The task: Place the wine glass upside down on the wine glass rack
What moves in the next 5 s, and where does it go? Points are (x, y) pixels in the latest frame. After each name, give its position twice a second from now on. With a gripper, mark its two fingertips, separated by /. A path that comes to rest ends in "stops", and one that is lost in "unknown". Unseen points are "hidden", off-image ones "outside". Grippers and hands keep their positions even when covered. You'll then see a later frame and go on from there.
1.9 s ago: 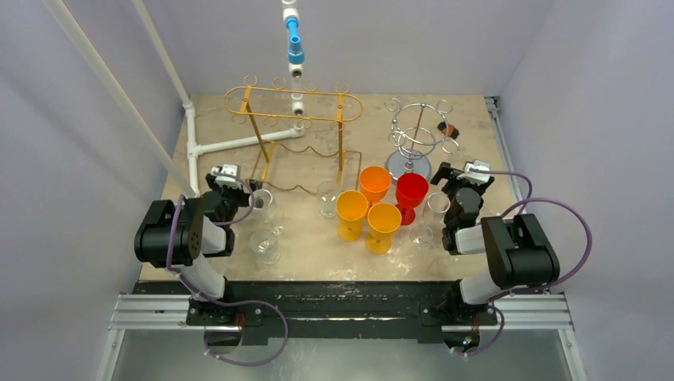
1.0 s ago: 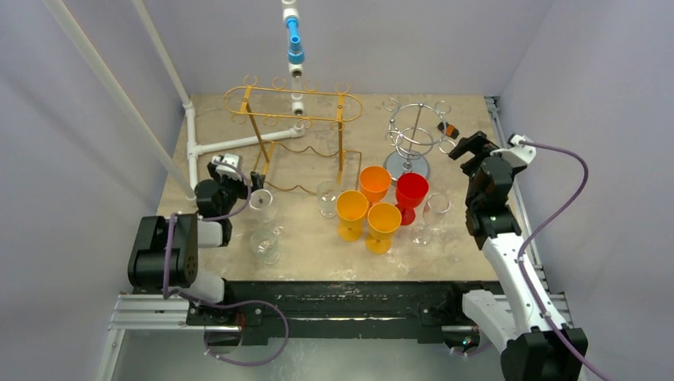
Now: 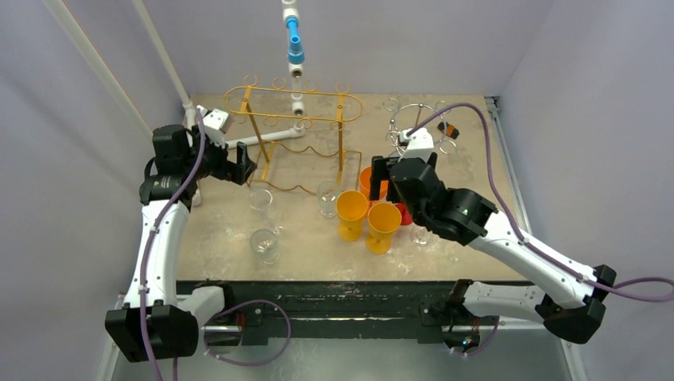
clear wine glass: (265, 212) (265, 212) (265, 212) (262, 211) (260, 211) (261, 177) (253, 138) (244, 119) (237, 111) (234, 112) (239, 120)
robot's left gripper: (227, 153)/(256, 165) (233, 178)/(257, 191) (238, 192)/(257, 203) (249, 199)/(256, 205) (254, 201)/(257, 203) (253, 160)/(257, 164) (224, 116)/(229, 121) (214, 105)/(220, 110) (205, 105)/(213, 110) (203, 114)/(210, 119) (215, 121)/(221, 125)
robot's right gripper: (372, 177)/(407, 174) (349, 188)/(382, 181) (343, 190)/(375, 182) (339, 188)/(371, 181) (345, 179)/(378, 173) (338, 170)/(374, 165) (313, 137)/(342, 132) (241, 137)/(257, 136) (208, 131)/(218, 136) (204, 139)/(213, 143) (226, 134)/(238, 138)

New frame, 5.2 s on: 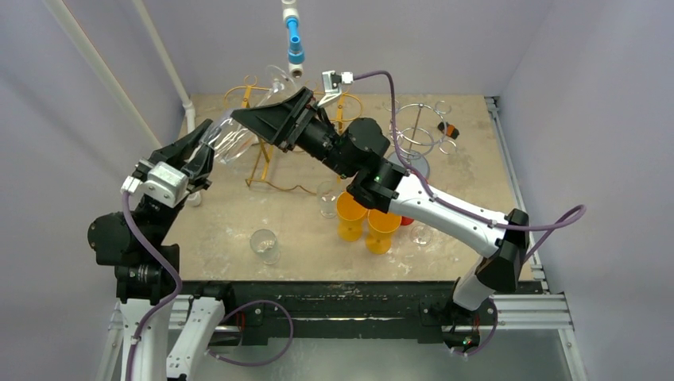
clear wine glass: (241, 123) (235, 118) (230, 114) (238, 123) (267, 154) (282, 172) (273, 167) (270, 164) (269, 160) (273, 157) (276, 156)
robot's left gripper: (211, 119)/(217, 123) (198, 114)/(206, 117) (186, 110)/(194, 113) (199, 111)/(244, 139) (215, 119)/(253, 153) (212, 121)/(250, 148) (197, 112)/(239, 134) (198, 116)/(239, 136) (199, 116)/(240, 136) stops
robot's right gripper: (233, 114)/(244, 121) (218, 123)/(229, 129) (199, 116)/(210, 123) (247, 115)/(262, 119) (282, 162)/(306, 152) (279, 183)/(301, 165) (265, 181)/(287, 161) (260, 175)/(282, 157) (261, 173)/(283, 154) (269, 166)/(293, 150) (269, 170)/(291, 153)

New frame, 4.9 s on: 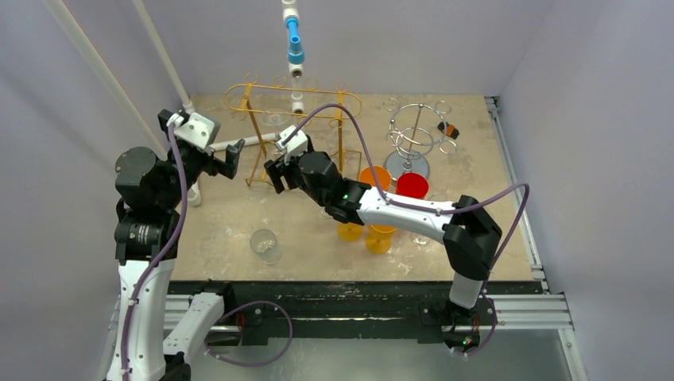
robot's left gripper: (202, 117)/(243, 139) (206, 119)/(245, 142) (206, 120)/(245, 143) (207, 122)/(246, 145) (208, 123)/(246, 145) (208, 123)/(247, 145) (208, 123)/(247, 145) (208, 123)/(247, 145) (215, 125)/(252, 149) (237, 138)/(266, 173) (259, 176)/(270, 220)
robot's right gripper: (269, 169)/(292, 153) (266, 177)/(289, 159) (261, 172)/(283, 153) (262, 165)/(284, 147) (267, 161)/(289, 144) (267, 156)/(289, 140) (266, 160)/(289, 143) (267, 163)/(293, 144) (284, 164)/(313, 144) (318, 193)/(319, 192) (324, 216)/(324, 215)

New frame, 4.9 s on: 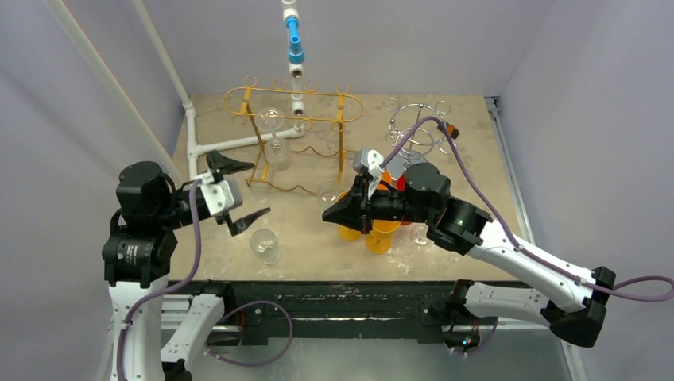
robot's left gripper: (254, 164)/(270, 206) (272, 221)/(272, 222) (271, 225)/(271, 227) (271, 230)/(270, 232) (270, 229)/(270, 231) (270, 227)/(270, 228) (271, 223)/(269, 238) (272, 210)/(270, 214) (267, 207)/(267, 207) (263, 201)/(262, 201) (217, 150)/(232, 170)
robot's right gripper: (323, 215)/(323, 214) (329, 218)/(329, 217) (332, 210)/(332, 210) (334, 203)/(334, 203) (335, 202)/(335, 202) (335, 202)/(336, 201) (336, 201)/(336, 201) (337, 201)/(337, 200) (338, 200)/(338, 200) (330, 210)/(340, 192) (282, 229)/(297, 205)

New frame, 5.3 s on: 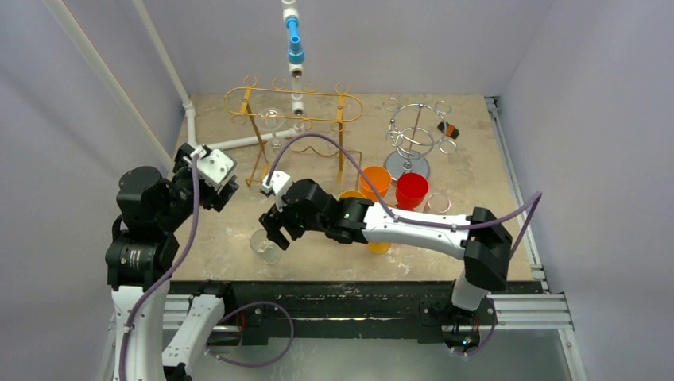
chrome round glass rack: (414, 141) (414, 141) (414, 141) (414, 141) (414, 141) (414, 141) (414, 141) (415, 140) (416, 139) (419, 139) (427, 136)
robot's left gripper: (210, 155)/(235, 175) (197, 163)/(237, 179) (208, 165)/(244, 181) (224, 173)/(255, 197) (250, 189)/(268, 219) (250, 190)/(268, 221) (254, 191)/(270, 223) (256, 189)/(271, 221) (256, 187)/(271, 219) stops
robot's right gripper: (269, 235)/(286, 214) (268, 248)/(284, 227) (317, 171)/(341, 158) (382, 120)/(409, 120) (403, 112)/(429, 113) (410, 106)/(426, 106) (419, 103)/(425, 103) (424, 103)/(429, 102) (420, 104)/(426, 102) (426, 101)/(432, 98) (434, 97)/(440, 95)

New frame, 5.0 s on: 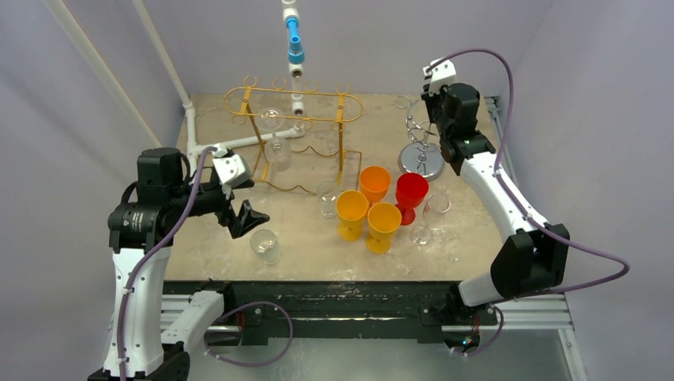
clear champagne flute: (433, 216) (433, 216) (433, 216) (433, 216) (433, 216) (433, 213) (433, 209) (433, 205) (428, 189) (416, 168) (377, 152)
red goblet: (410, 196) (410, 196) (410, 196) (410, 196) (410, 196) (410, 196) (410, 196) (410, 196) (393, 183) (372, 167) (360, 166)
robot's left gripper: (254, 182)/(270, 216) (250, 186)/(267, 219) (245, 194)/(262, 225) (245, 188)/(262, 219) (250, 185)/(264, 217) (254, 181)/(267, 214) (253, 182)/(266, 214) (255, 181)/(269, 216) (264, 185)/(276, 218) (271, 157)/(284, 188) (293, 155)/(304, 184)
robot's right gripper: (434, 97)/(440, 95) (431, 80)/(466, 75) (396, 105)/(433, 100) (407, 174)/(439, 175) (428, 182)/(463, 187) (437, 193)/(467, 198) (434, 206)/(455, 209) (442, 205)/(445, 206) (462, 169)/(466, 170) (432, 158)/(436, 158) (391, 141)/(394, 141)

